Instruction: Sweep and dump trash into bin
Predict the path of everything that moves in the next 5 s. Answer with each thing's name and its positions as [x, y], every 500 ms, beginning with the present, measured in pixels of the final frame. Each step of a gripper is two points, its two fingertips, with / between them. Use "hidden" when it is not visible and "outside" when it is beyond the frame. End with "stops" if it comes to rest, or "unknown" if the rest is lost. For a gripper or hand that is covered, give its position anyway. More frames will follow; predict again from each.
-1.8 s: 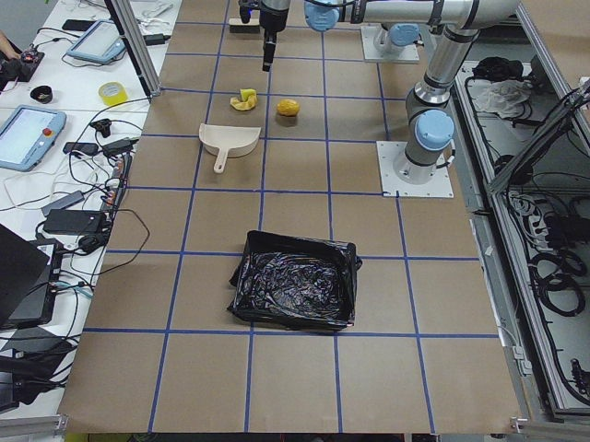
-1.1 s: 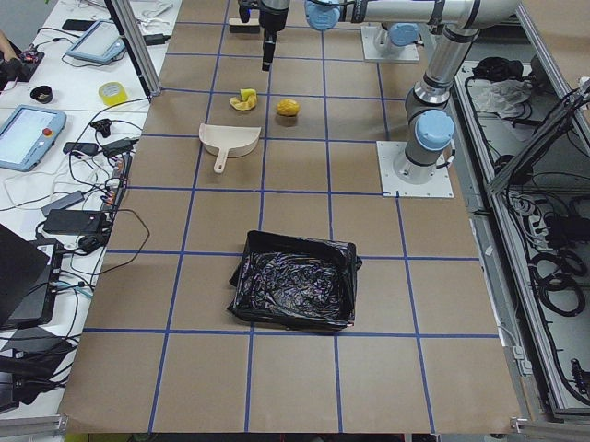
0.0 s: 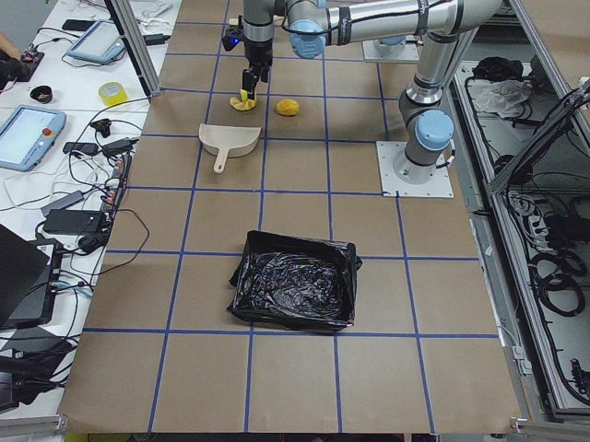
hand brush with black bristles: [251, 24] [251, 24] [251, 24] [251, 24] [251, 24] [249, 23] [247, 22] [245, 21] [244, 30] [247, 51] [248, 64]
robot's left gripper: [253, 99]/[264, 82] [235, 118]/[254, 106] [219, 138]/[244, 133] [211, 145]/[236, 145] [204, 151]/[229, 152] [209, 157]/[233, 157] [212, 160]/[233, 160] [218, 161]/[227, 161] stops
robot's right gripper: [273, 2]/outside [272, 14]/[271, 3] [274, 23]/[273, 13] [275, 27]/[274, 18] [276, 27]/[275, 20] [276, 26]/[276, 23] [275, 23]/[274, 20] [270, 16]/[270, 13] [271, 34]/[271, 30] [275, 54]/[275, 50] [274, 71]/[275, 67]

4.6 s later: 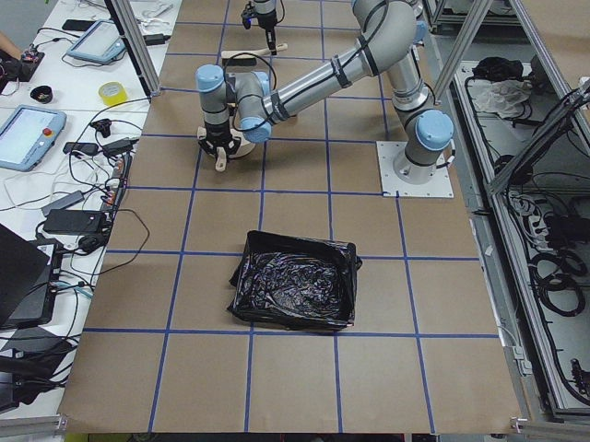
beige dustpan: [227, 143] [227, 142] [228, 141] [228, 140] [227, 140] [227, 139] [228, 139] [231, 138] [233, 137] [246, 138] [263, 138]
hand brush with black bristles: [247, 55] [249, 67] [250, 78] [250, 86] [250, 91] [249, 97] [250, 92] [253, 75] [255, 58] [262, 54] [271, 57]
pale yellow curved slice: hidden hidden hidden [237, 112] [231, 123] [225, 134] [223, 140] [225, 139] [228, 138] [240, 138] [258, 138]
yellow and green sponge: hidden hidden hidden hidden hidden hidden [233, 134] [236, 134] [239, 133] [251, 133] [269, 134]
robot's left gripper: [219, 161]/[228, 161] [220, 158]/[229, 159] [219, 158]/[228, 158] [218, 157]/[227, 157] [217, 155]/[226, 156] [217, 155]/[226, 155] [217, 155]/[226, 155] [219, 153]/[228, 153] [222, 152]/[231, 153] [231, 153]/[240, 153] [251, 148]/[260, 149]
robot's right gripper: [275, 57]/[275, 53] [275, 74]/[275, 70] [276, 90]/[277, 86] [274, 105]/[276, 102] [268, 126]/[270, 123] [273, 125]/[275, 121] [275, 106]/[277, 102] [271, 82]/[273, 78] [281, 62]/[282, 58] [285, 54]/[286, 50] [292, 57]/[293, 53]

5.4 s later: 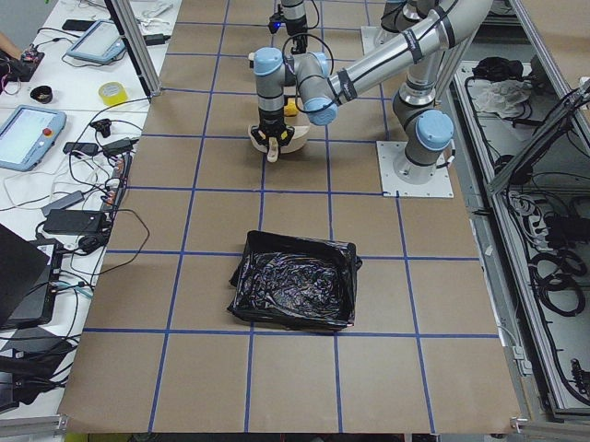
hand brush with black bristles: [278, 60] [288, 75] [291, 81] [293, 87] [293, 90] [293, 93] [287, 101] [281, 110] [277, 116] [278, 113] [279, 110]
orange-yellow potato-shaped toy: [288, 108] [288, 108] [288, 108] [288, 108] [288, 108] [288, 110] [282, 117] [277, 125] [273, 131] stops
robot's right gripper: [303, 69]/[304, 65] [312, 86]/[313, 83] [317, 96]/[318, 92] [318, 102]/[319, 98] [317, 103]/[319, 99] [317, 105]/[318, 101] [314, 115]/[315, 111] [304, 128]/[306, 124] [301, 130]/[304, 127] [303, 130]/[305, 126] [304, 125]/[306, 121]

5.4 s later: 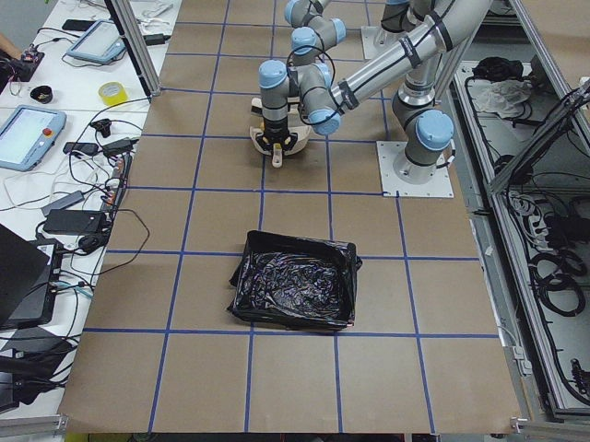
beige dustpan: [280, 141] [274, 140] [268, 139] [269, 154] [275, 185] [287, 223] [303, 267] [314, 299] [315, 308] [305, 281] [289, 234]
hand brush with black bristles: [280, 107] [274, 80] [267, 52] [259, 30] [251, 13] [248, 8] [248, 13] [249, 16] stops
orange-yellow potato-shaped toy: [272, 130] [264, 126] [256, 122] [254, 135] [257, 167] [266, 204] [278, 246] [283, 272] [270, 264] [265, 260] [265, 259]
pale yellow curved slice: [276, 142] [267, 141] [259, 141] [258, 157] [266, 190] [275, 227] [287, 268] [293, 293] [286, 281] stops
yellow and green sponge: [286, 139] hidden hidden hidden [287, 204] [293, 228] [303, 270] [311, 299] hidden hidden [327, 297]
robot's left gripper: [274, 158]/[283, 158] [273, 159]/[282, 159] [270, 166]/[279, 165] [270, 182]/[281, 180] [287, 221]/[299, 219] [304, 272]/[317, 269] [317, 327]/[331, 325] [312, 339]/[326, 339] [302, 341]/[317, 342] [292, 324]/[307, 327] [272, 261]/[285, 263]
robot's right gripper: [306, 120]/[307, 116] [304, 104]/[305, 99] [297, 67]/[298, 62] [286, 25]/[286, 21] [275, 8]/[276, 5] [273, 12]/[273, 8] [272, 15]/[273, 12] [274, 19]/[274, 15] stops

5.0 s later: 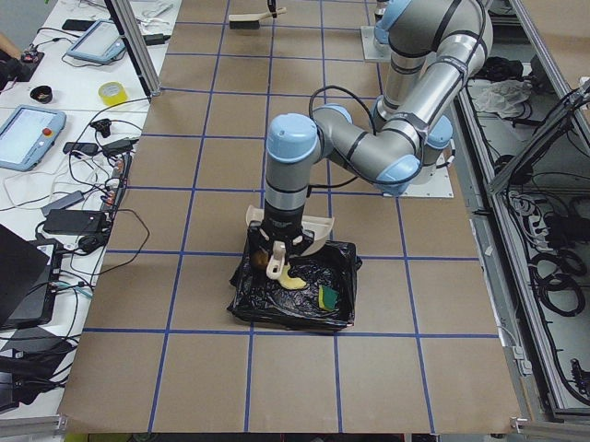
beige dustpan: [289, 233] [279, 184] [270, 135] [278, 129] [285, 133] [289, 136] [292, 139] stops
robot's left gripper: [271, 258]/[284, 261] [234, 172]/[245, 175] [251, 146]/[260, 147] [269, 148]/[278, 149] [282, 154]/[291, 154] [287, 153]/[296, 153] [283, 152]/[297, 152] [273, 141]/[293, 141] [273, 127]/[294, 126] [277, 139]/[299, 136] [278, 150]/[301, 147]
robot's right gripper: [275, 20]/[275, 17] [275, 21]/[275, 18] [276, 22]/[276, 18] [276, 23]/[276, 16] [274, 17]/[274, 9] outside outside outside outside stops

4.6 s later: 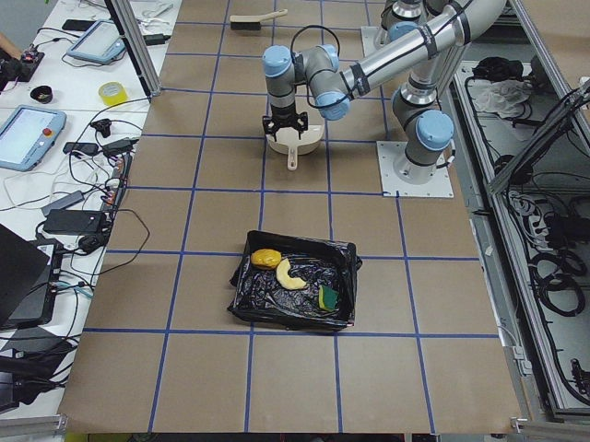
beige dustpan: [294, 140] [294, 140] [294, 140] [290, 140] [276, 141] [256, 142] [236, 143] stops
robot's left gripper: [277, 141]/[299, 139] [279, 152]/[303, 149] [280, 159]/[304, 156] [285, 161]/[298, 160] [272, 155]/[281, 155] [245, 157]/[254, 156] [227, 162]/[236, 162] [222, 157]/[234, 157] [227, 120]/[252, 117] [265, 84]/[285, 69] [294, 66]/[302, 49]

